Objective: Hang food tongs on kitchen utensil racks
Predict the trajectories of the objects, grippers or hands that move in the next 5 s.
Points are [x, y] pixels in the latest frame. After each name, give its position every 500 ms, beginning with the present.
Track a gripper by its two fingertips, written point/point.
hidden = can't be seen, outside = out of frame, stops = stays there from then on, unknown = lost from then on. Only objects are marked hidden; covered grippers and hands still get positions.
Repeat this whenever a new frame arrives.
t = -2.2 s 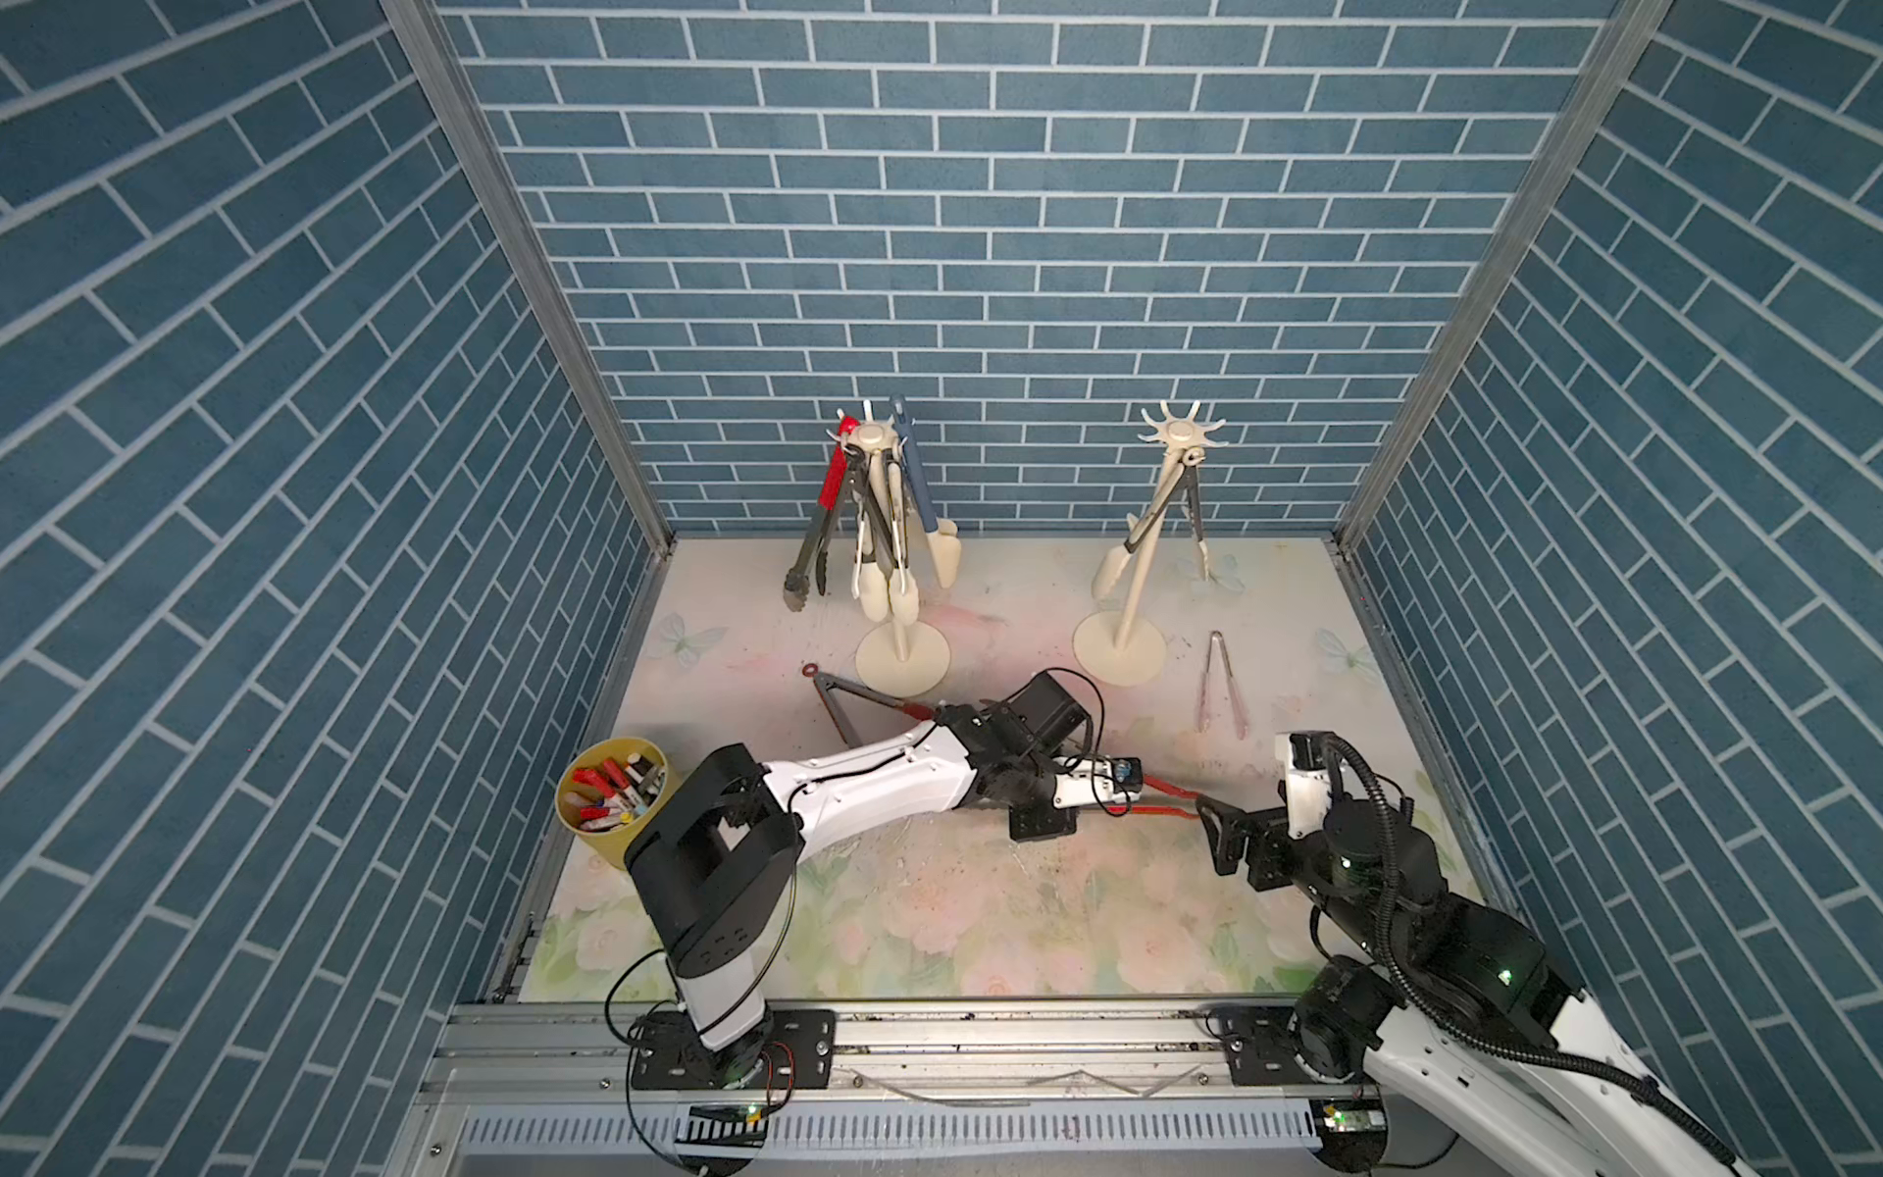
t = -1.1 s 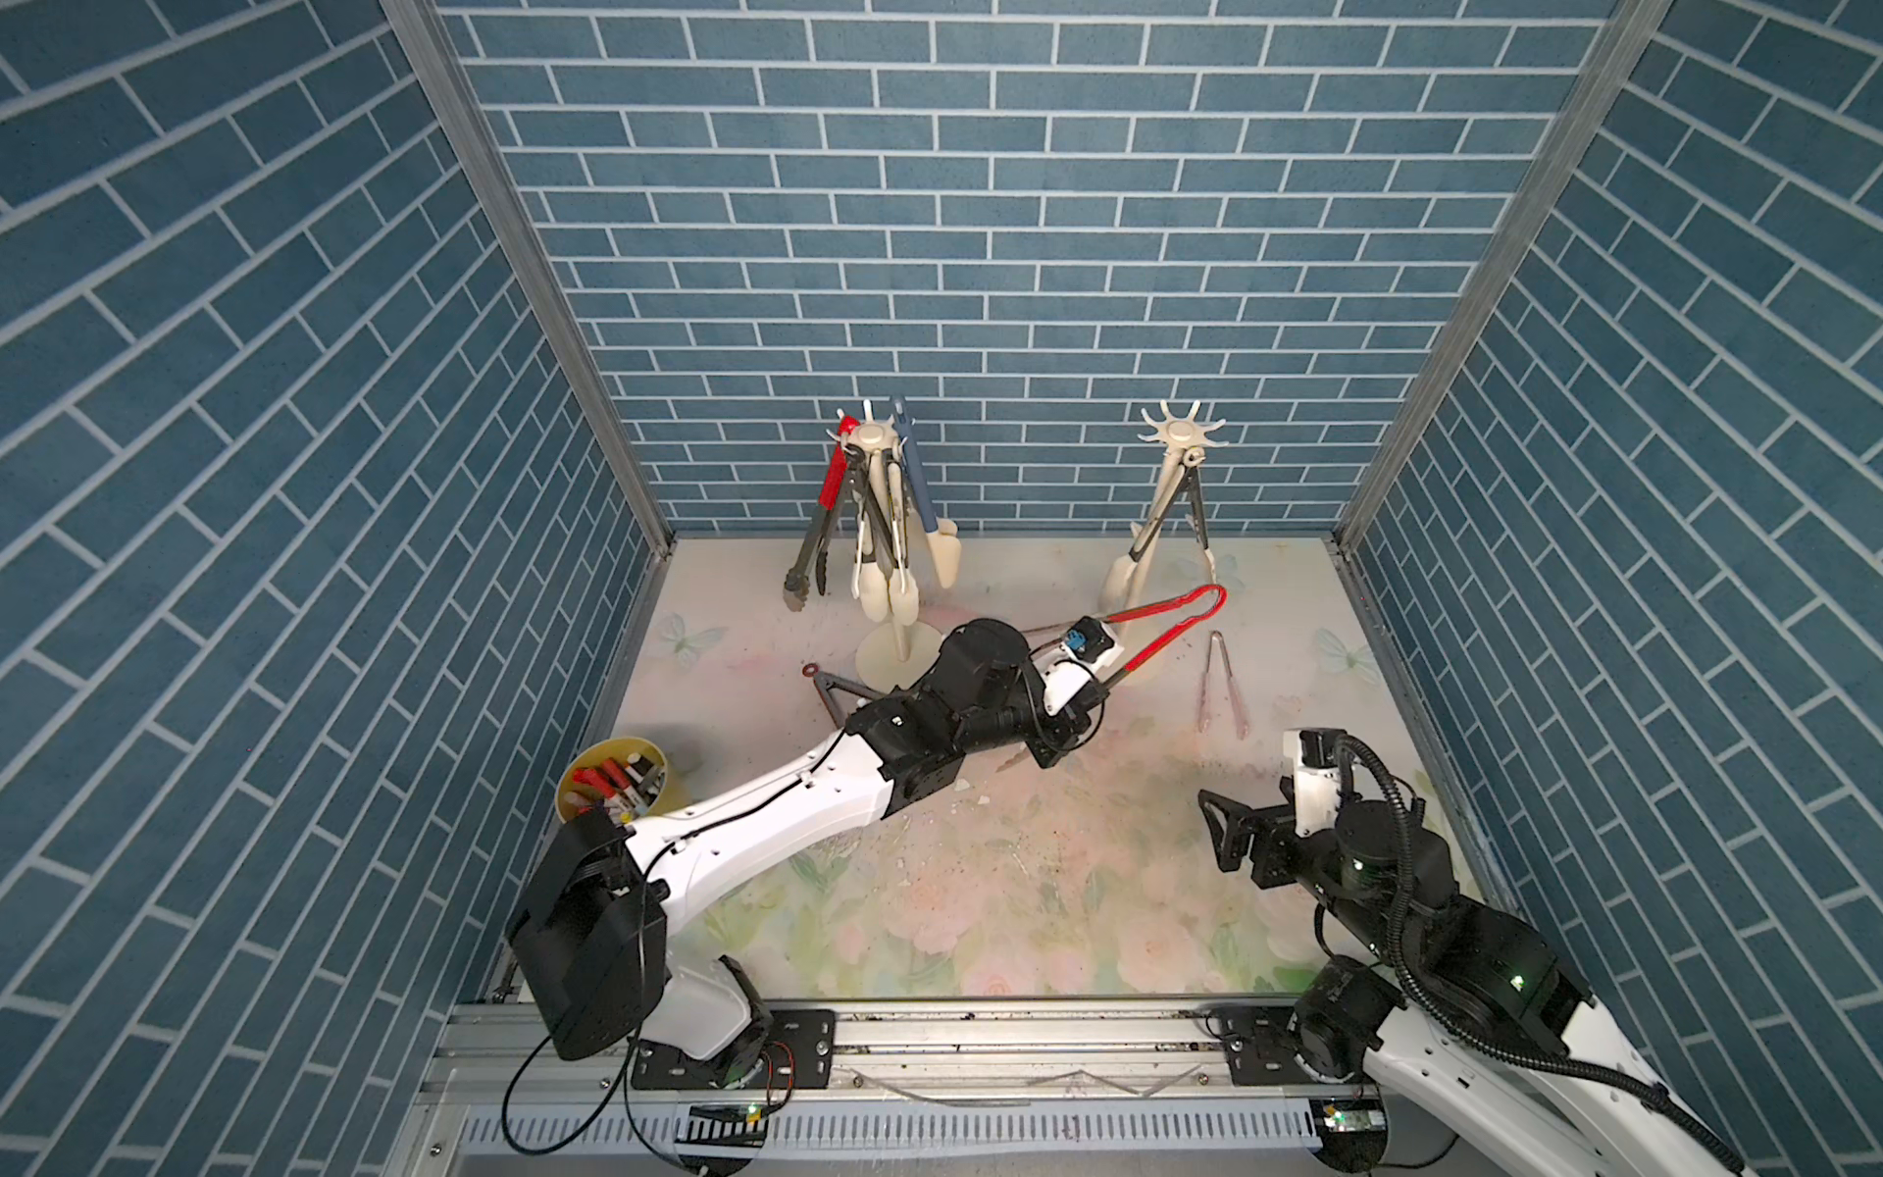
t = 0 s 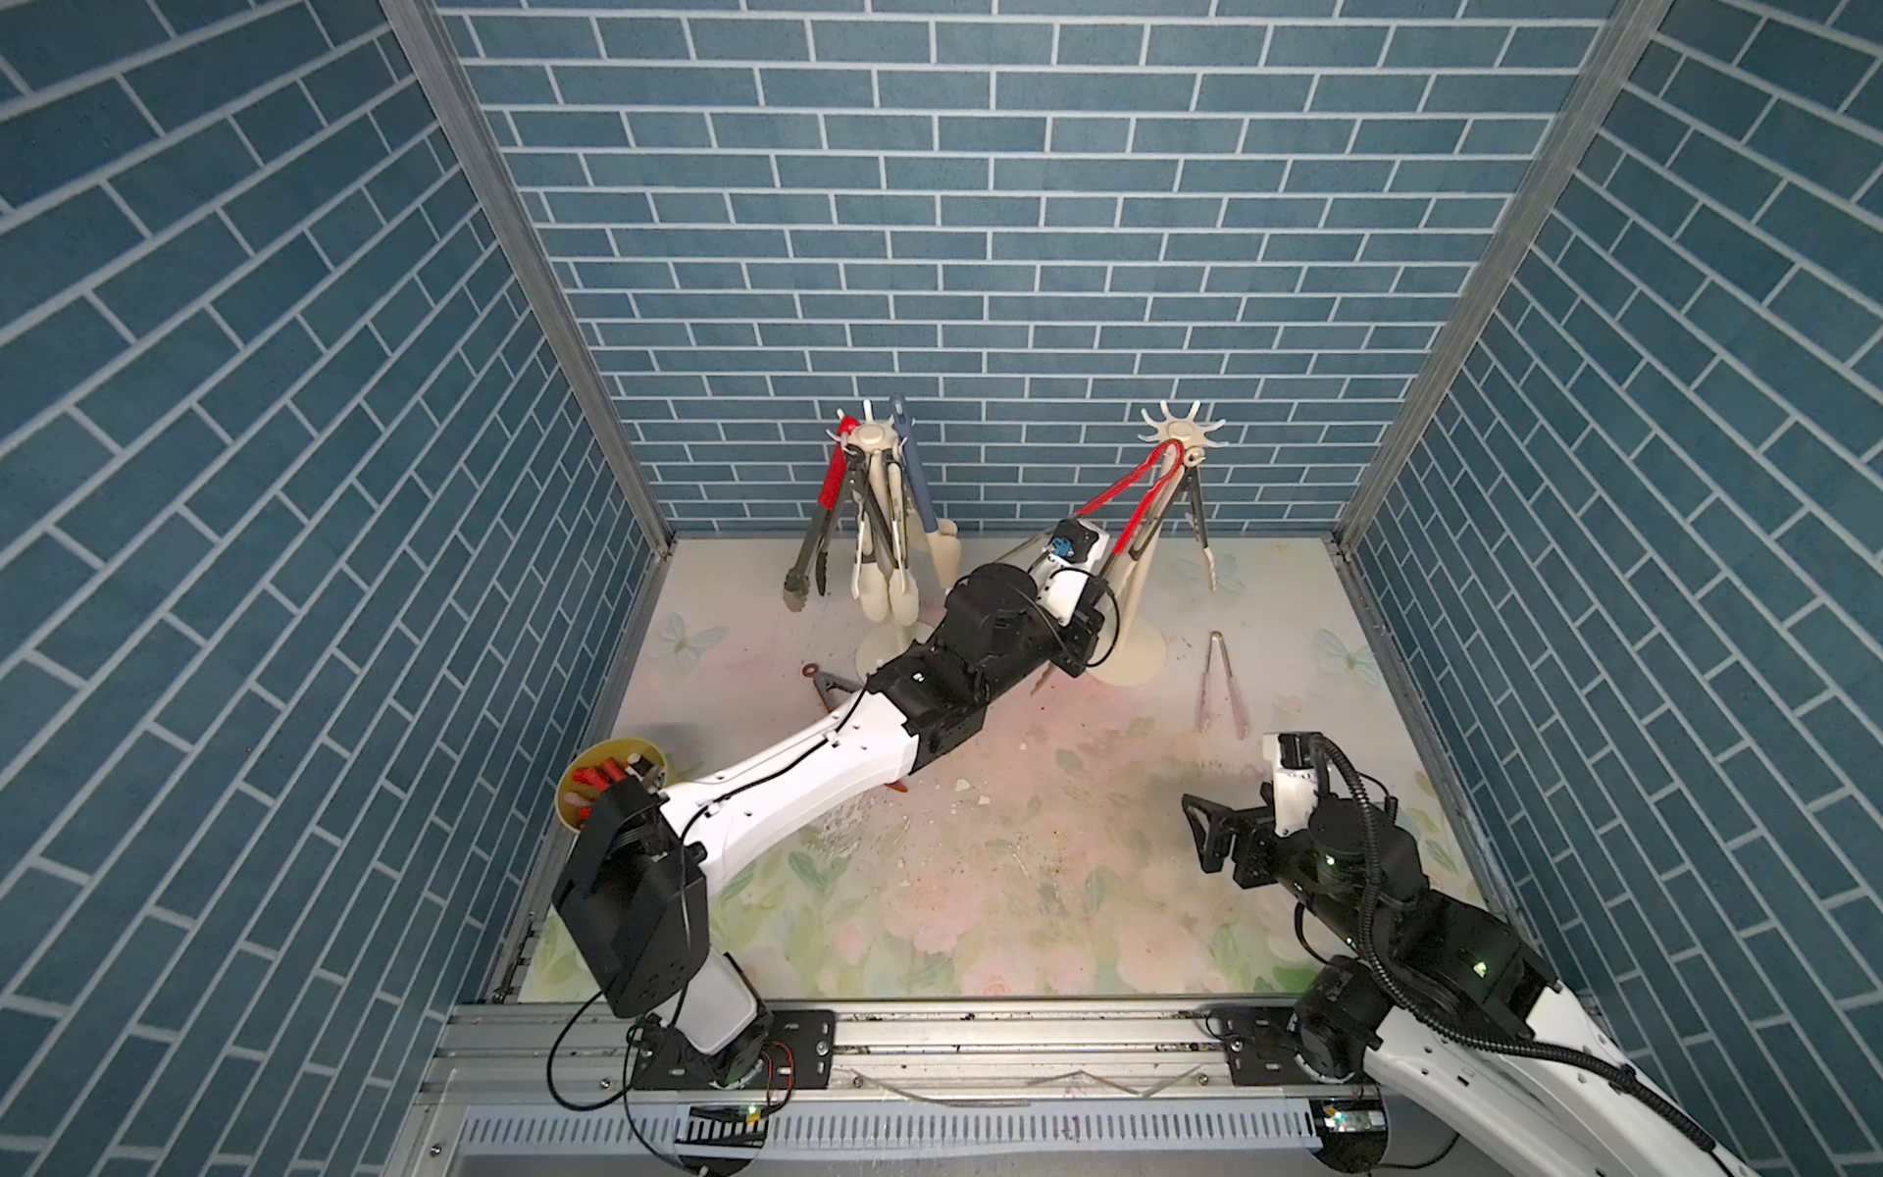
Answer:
red-handled tongs with metal tips: [1103, 533] [1105, 530] [1104, 527] [1111, 517] [1112, 509] [1115, 524] [1121, 530] [1138, 535] stops
robot's left gripper: [1099, 580]/[1103, 583] [1096, 583]/[1101, 586] [1093, 576]/[1097, 578] [1099, 570]/[1103, 572] [1104, 559]/[1108, 561] [1102, 572]/[1106, 574] [1098, 568]/[1109, 575] [1084, 561]/[1122, 585] [1042, 529]/[1114, 575] [988, 535]/[1067, 594] [948, 591]/[1021, 664]
robot's right gripper: [1184, 800]/[1258, 790] [1183, 800]/[1258, 790] [1184, 802]/[1258, 792] [1184, 806]/[1258, 796] [1184, 808]/[1258, 797] [1185, 808]/[1258, 797] [1188, 804]/[1263, 797] [1200, 784]/[1277, 791] [1213, 759]/[1278, 777] [1219, 732]/[1261, 746] [1209, 707]/[1235, 716]

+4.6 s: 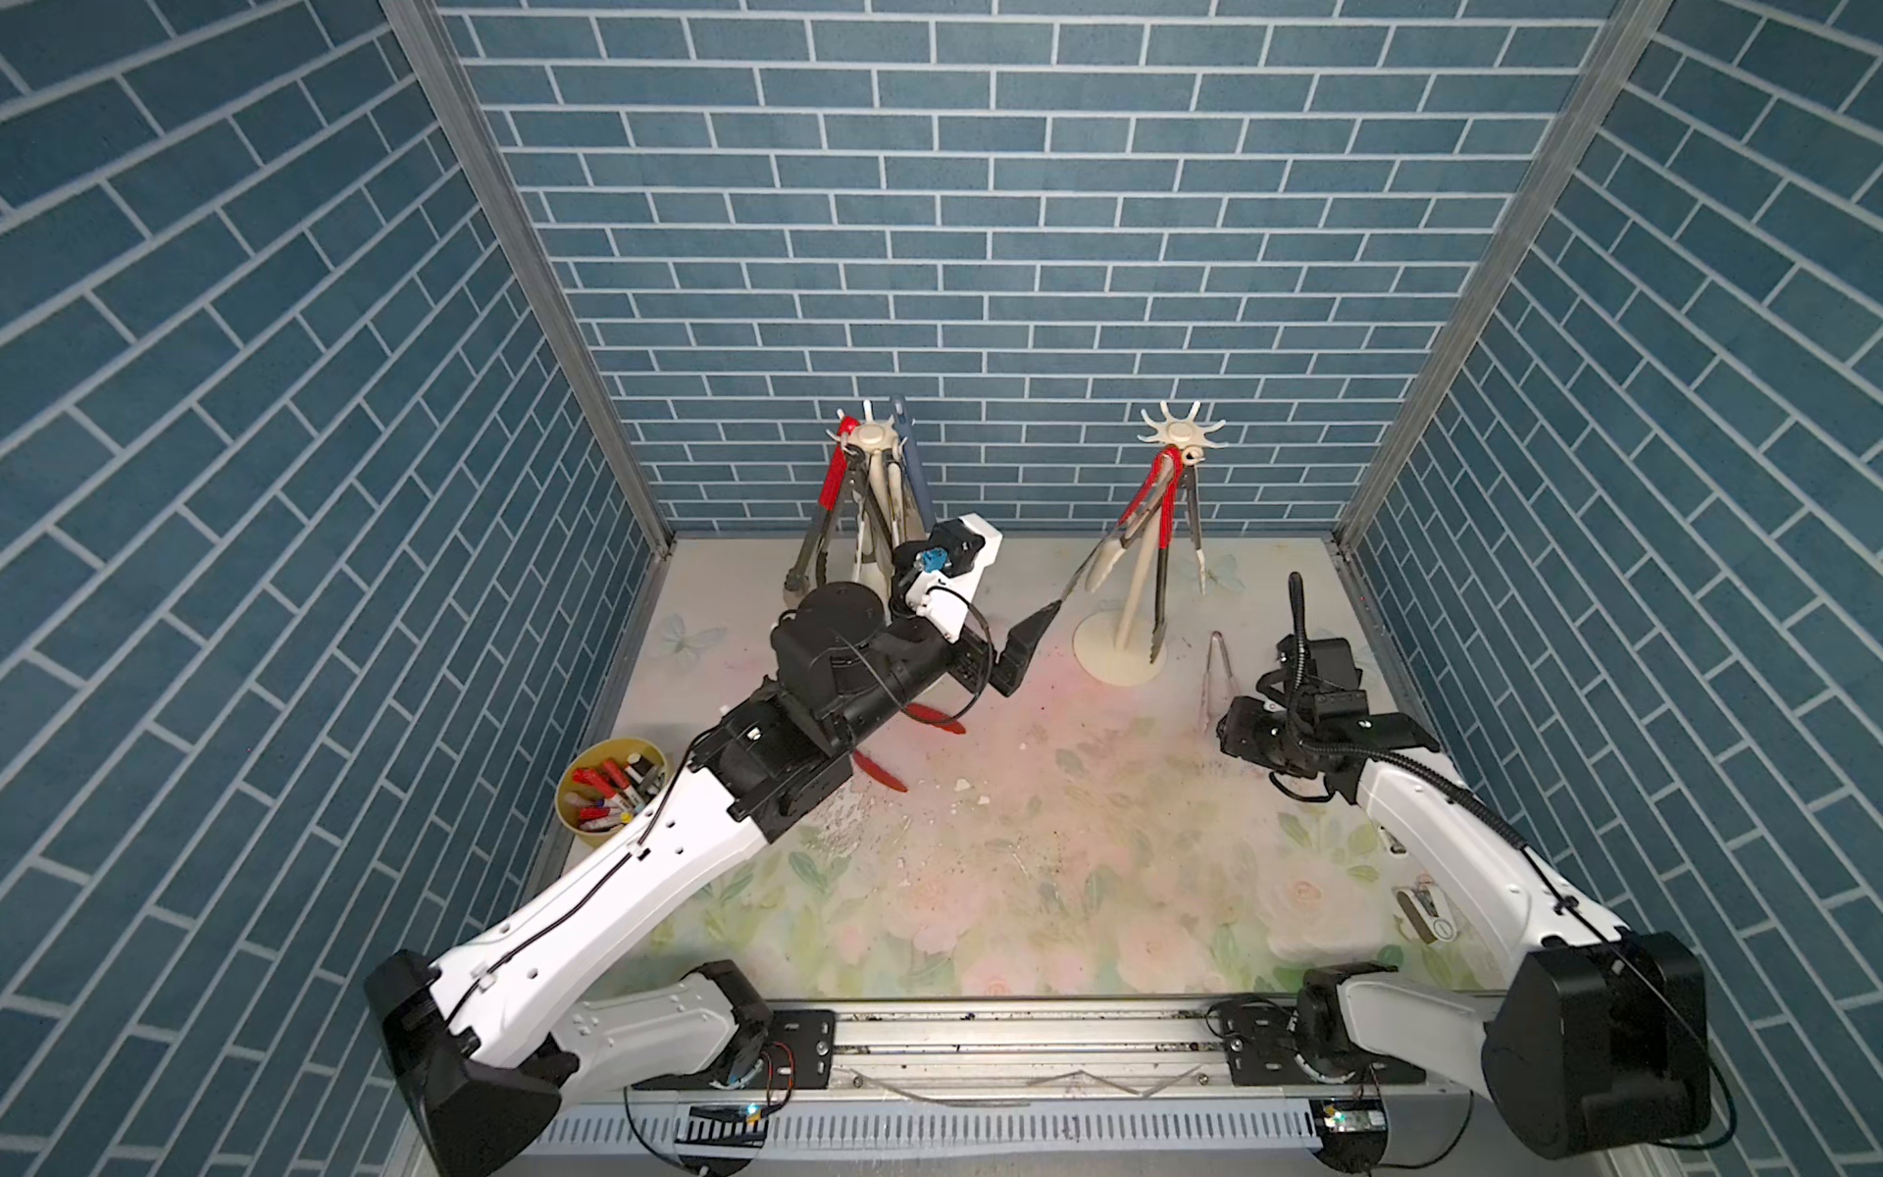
small pink-tipped tongs: [1218, 683] [1218, 683] [1218, 683] hidden hidden [1292, 565] [1278, 555] [1255, 539] [1238, 528] [1244, 507] [1240, 501]
robot's left gripper: [977, 542]/[1055, 604] [947, 604]/[1017, 680] [932, 654]/[994, 737] [917, 668]/[981, 746] stops
robot's right gripper: [1220, 727]/[1256, 739] [1206, 703]/[1231, 712] [1197, 695]/[1215, 701] [1205, 704]/[1209, 705] [1242, 675]/[1247, 677] [1263, 619]/[1268, 621] [1261, 597]/[1266, 597] [1239, 590]/[1244, 589] [1221, 585]/[1225, 583] [1229, 563]/[1233, 561] [1226, 550]/[1230, 548]

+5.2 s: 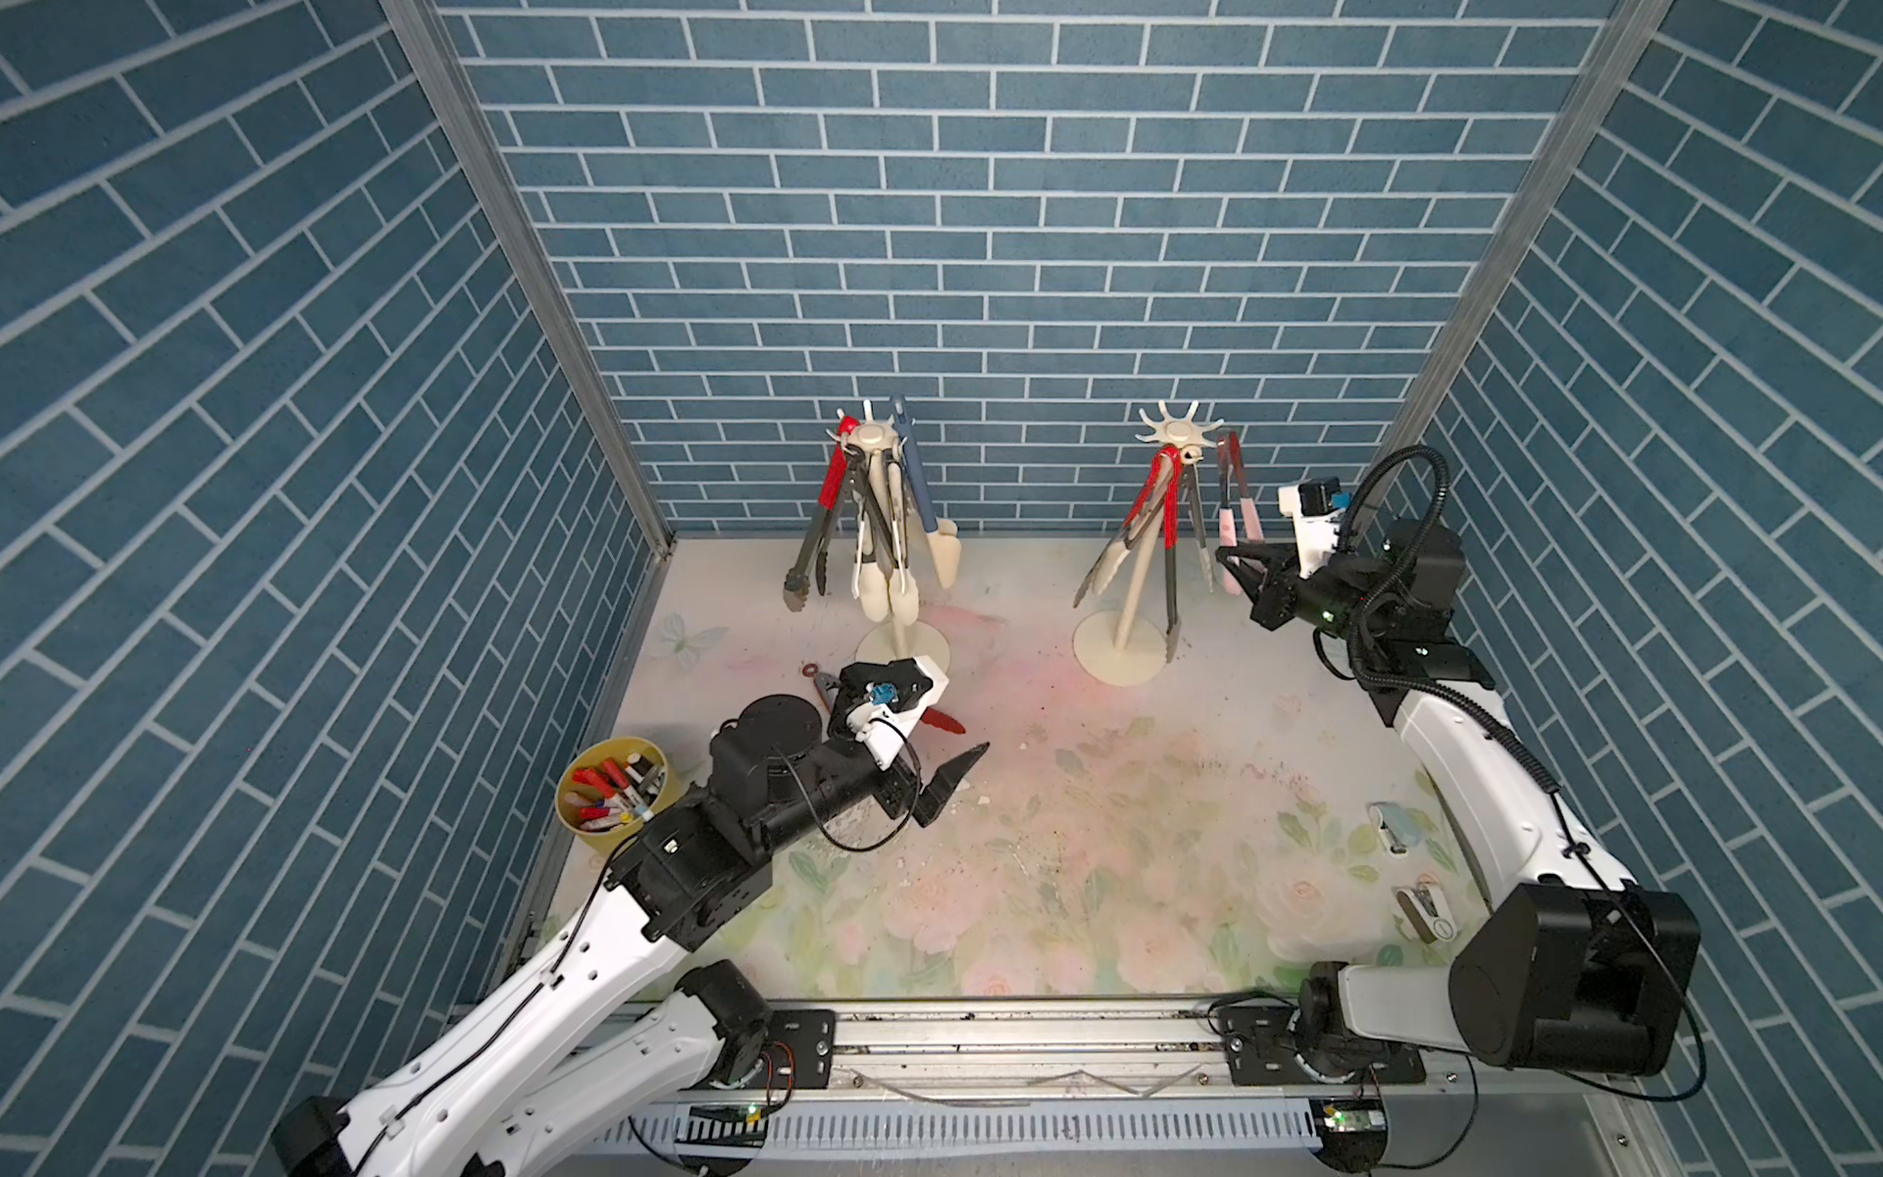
robot's left gripper: [924, 671]/[986, 745] [924, 671]/[986, 745] [924, 671]/[986, 745] [925, 679]/[988, 746] [926, 686]/[992, 741] [873, 706]/[948, 730] [820, 753]/[892, 747] [826, 768]/[883, 755] [833, 747]/[877, 735] [844, 747]/[861, 743] [852, 754]/[859, 753]
robot's right gripper: [1221, 551]/[1225, 549] [1212, 556]/[1215, 555] [1202, 566]/[1222, 559] [1220, 565]/[1253, 560] [1219, 600]/[1255, 595] [1190, 666]/[1230, 639] [1177, 716]/[1214, 683] [1166, 737]/[1201, 705] stops

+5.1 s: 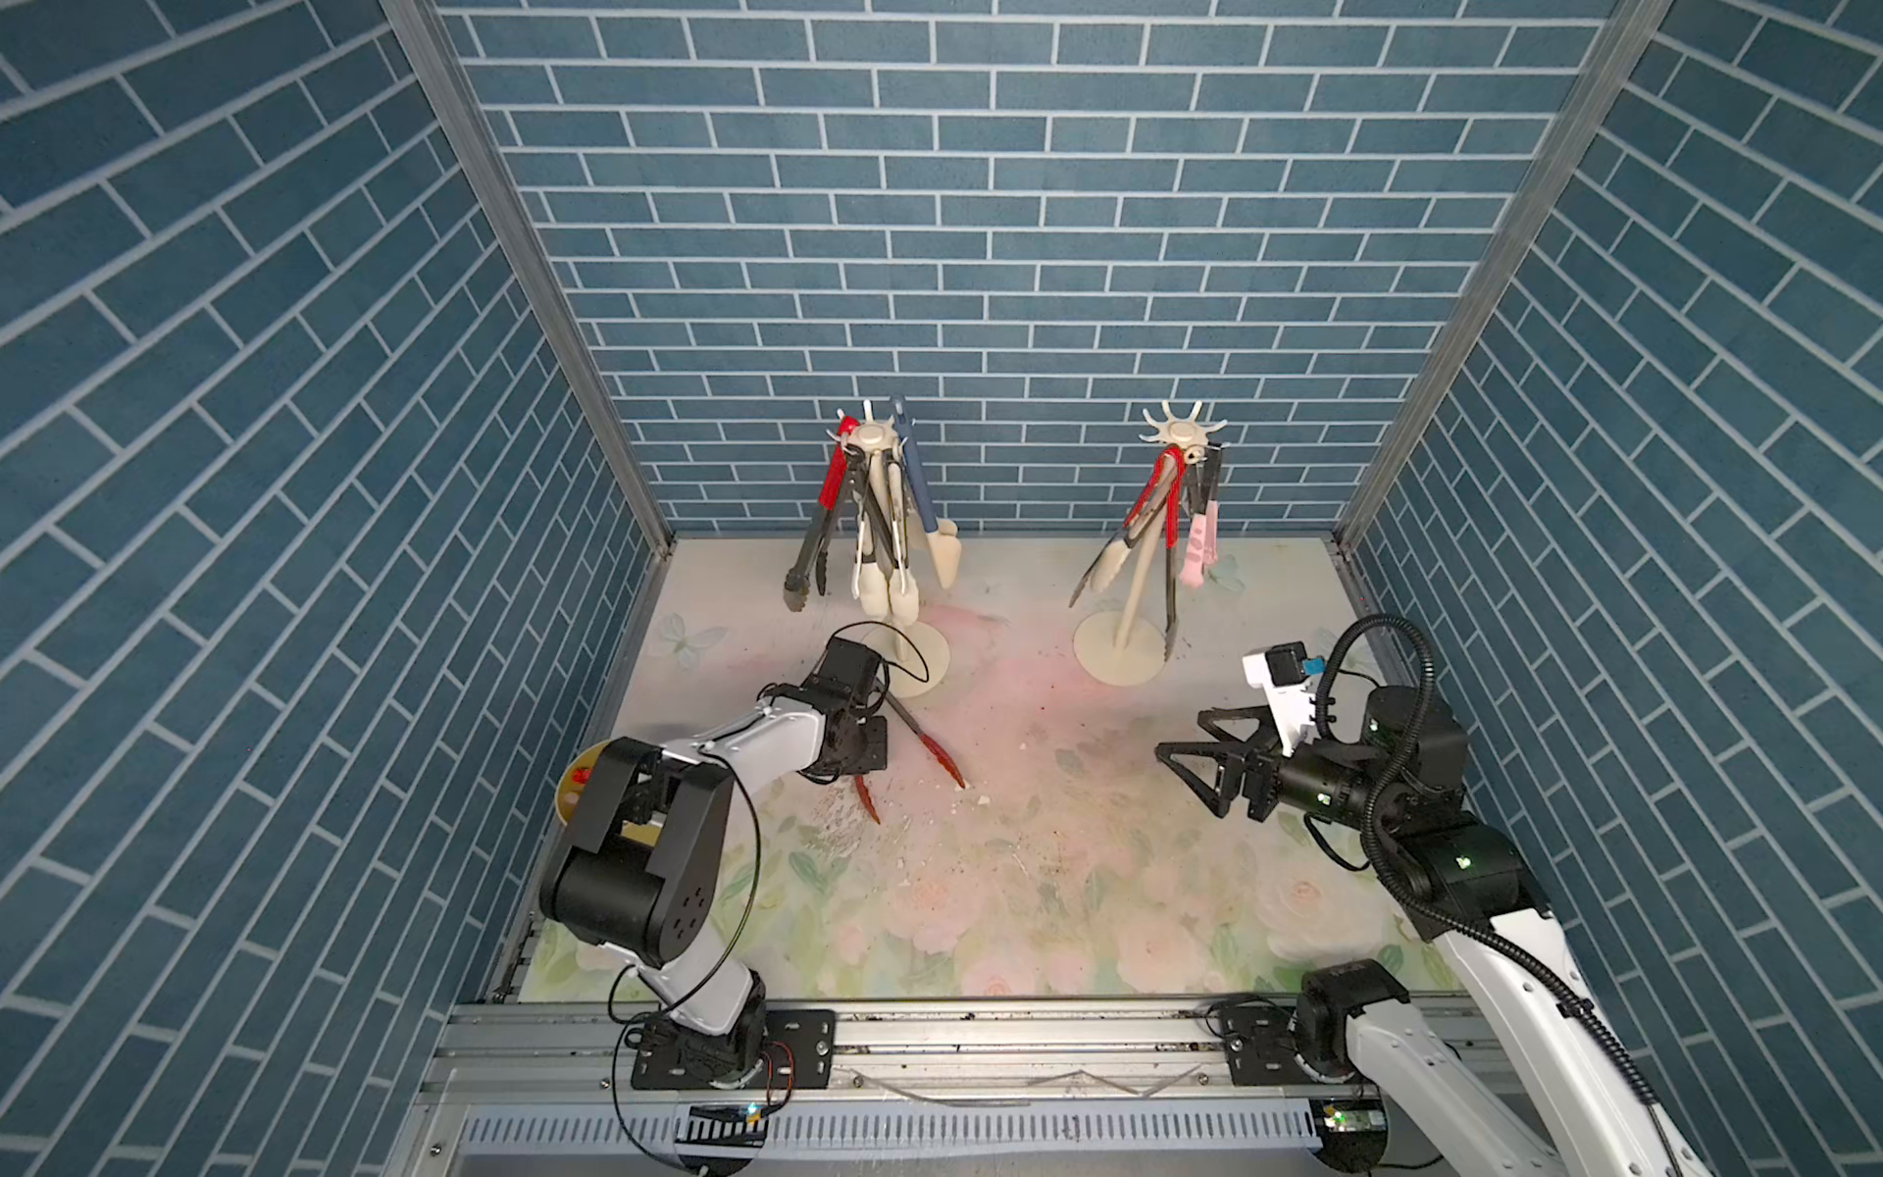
steel tongs with red tips: [889, 742] [910, 758] [941, 758] [977, 740] [998, 713] [1015, 671] [1035, 620] [1050, 581] [1067, 564] [1079, 557] [1088, 561]
robot's left gripper: [856, 756]/[863, 756] [875, 764]/[881, 765] [907, 766]/[913, 768] [936, 738]/[942, 741] [967, 708]/[972, 713] [985, 664]/[990, 669] [998, 593]/[1003, 598] [1028, 548]/[1031, 555] [1049, 542]/[1051, 548] [1063, 542]/[1065, 548] [1074, 550]/[1077, 555]
robot's right gripper: [1160, 749]/[1198, 719] [1157, 747]/[1194, 719] [1157, 744]/[1197, 717] [1158, 739]/[1199, 713] [1159, 736]/[1201, 710] [1160, 728]/[1205, 701] [1174, 730]/[1222, 697] [1186, 720]/[1237, 683] stops

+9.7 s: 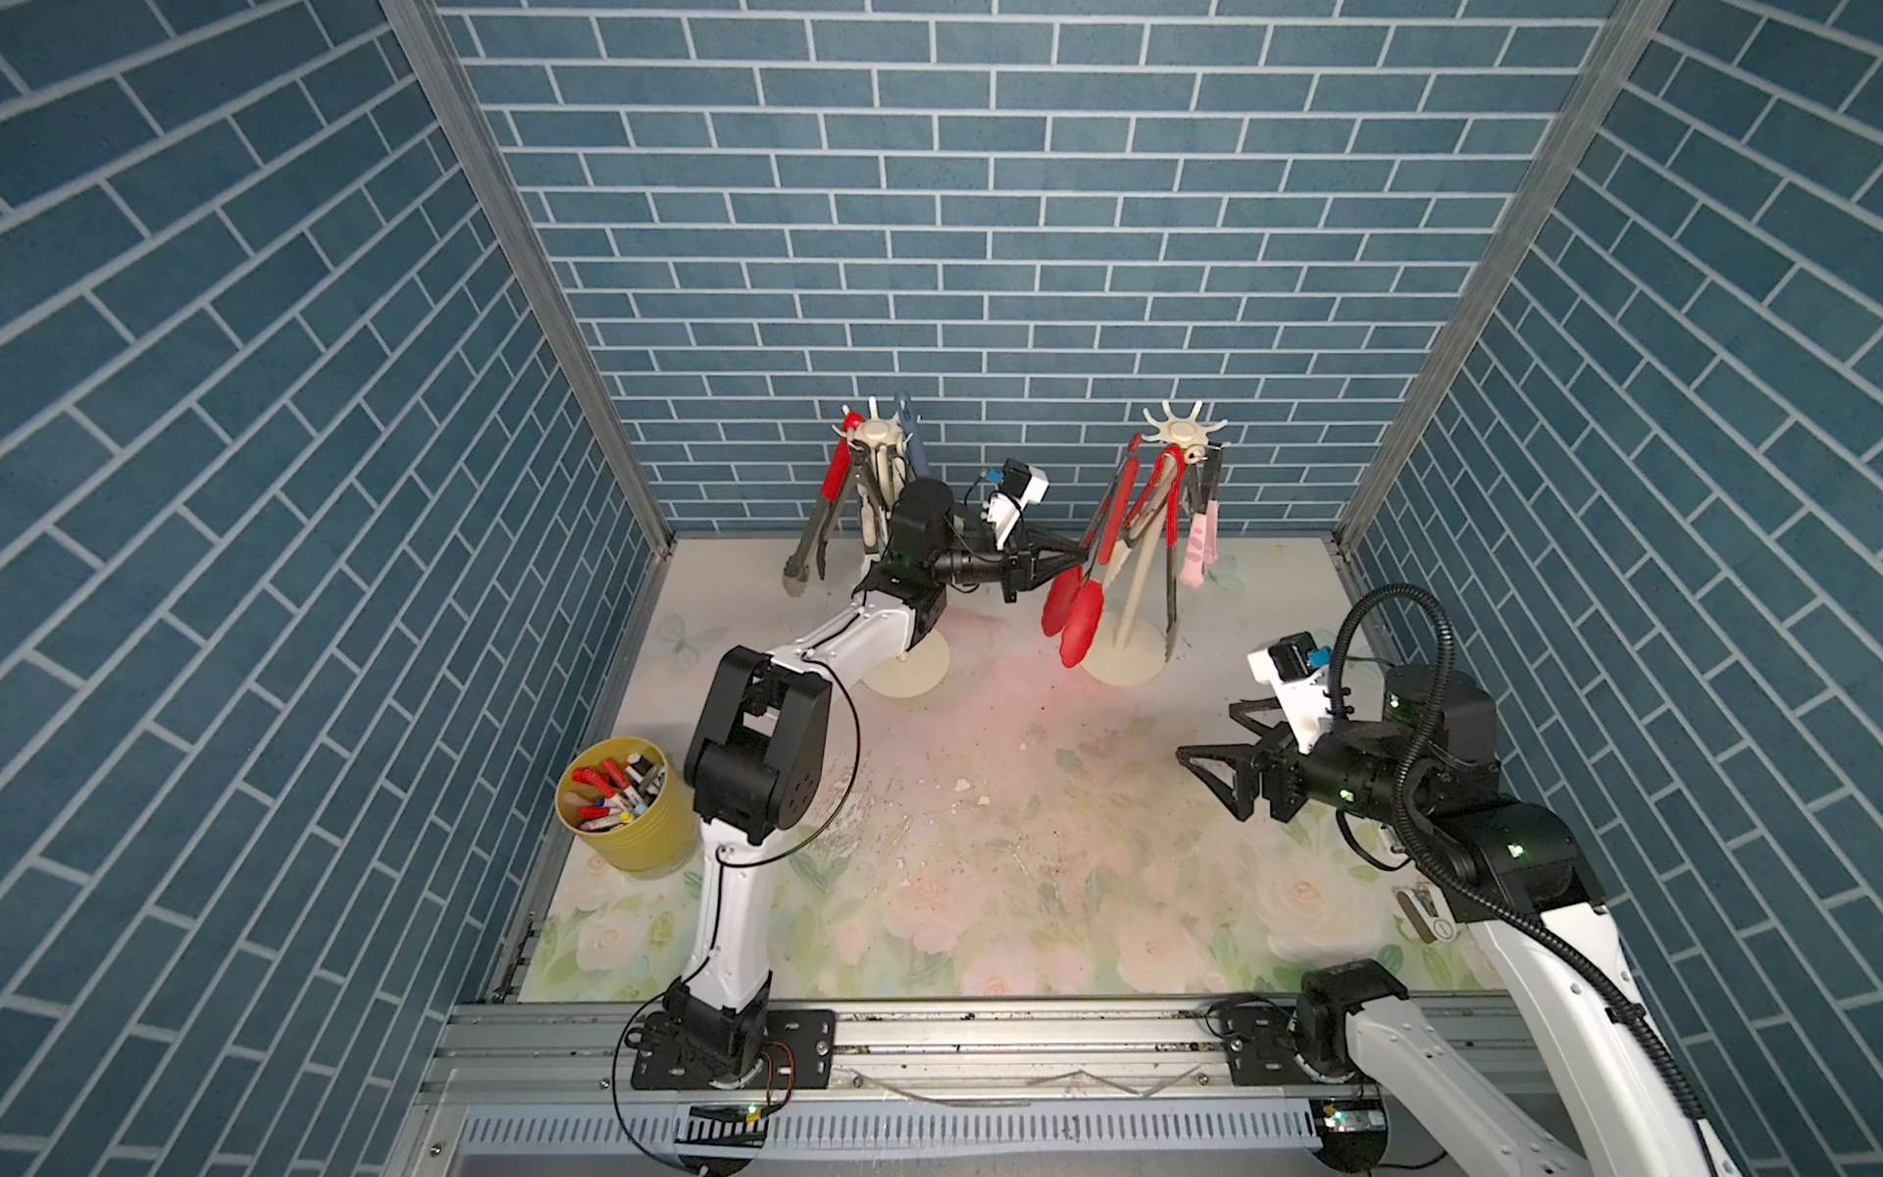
robot's right gripper: [1181, 752]/[1229, 712] [1180, 755]/[1228, 715] [1181, 753]/[1231, 715] [1159, 672]/[1213, 651] [1155, 657]/[1207, 633] [1156, 659]/[1207, 631] [1159, 662]/[1210, 633] [1161, 676]/[1213, 645] [1164, 687]/[1216, 657] stops

